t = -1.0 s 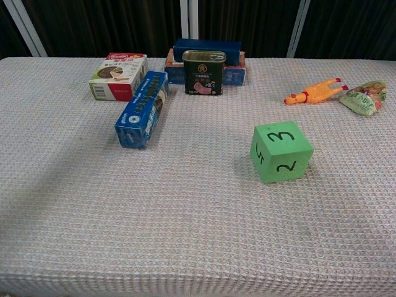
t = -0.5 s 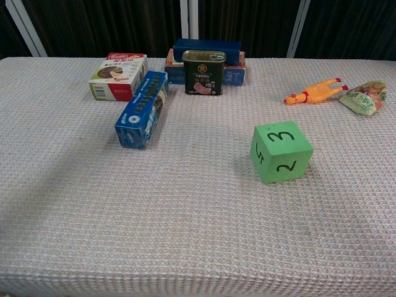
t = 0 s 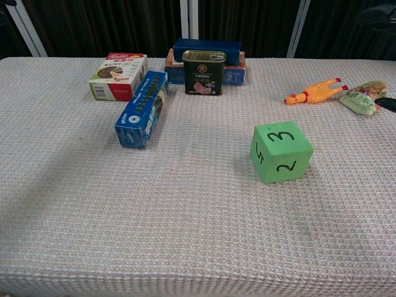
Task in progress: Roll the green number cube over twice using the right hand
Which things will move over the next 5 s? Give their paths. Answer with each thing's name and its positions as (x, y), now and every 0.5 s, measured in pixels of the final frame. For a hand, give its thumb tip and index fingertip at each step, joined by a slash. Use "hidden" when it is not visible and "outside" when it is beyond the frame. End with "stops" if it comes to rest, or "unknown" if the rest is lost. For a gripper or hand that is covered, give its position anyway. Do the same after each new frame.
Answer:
green number cube: (281, 152) (281, 152) (281, 152) (281, 152) (277, 147) (254, 113) (283, 121) (282, 144) (291, 150) stops
right robot hand: (376, 101)/(356, 19) (344, 141)/(295, 79) (304, 162)/(258, 107) (291, 163)/(247, 112) (280, 154)/(241, 99) (260, 117)/(244, 49) (301, 123)/(298, 68) (301, 147)/(291, 88) (321, 153)/(306, 65) (327, 148)/(290, 71) (296, 170)/(254, 102)

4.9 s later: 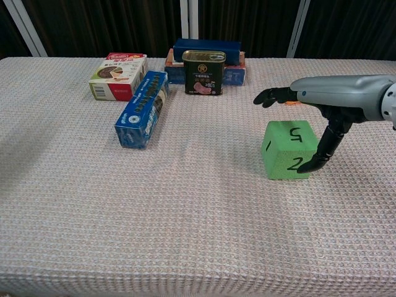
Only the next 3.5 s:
green number cube: (291, 150) (291, 150) (270, 131) (241, 110) (248, 135) (257, 148) (264, 153) (264, 153)
right robot hand: (298, 171)/(254, 103) (290, 166)/(254, 100) (269, 141)/(242, 72) (247, 111)/(238, 43) (261, 134)/(255, 76) (275, 153)/(263, 89) (299, 140)/(281, 57) outside

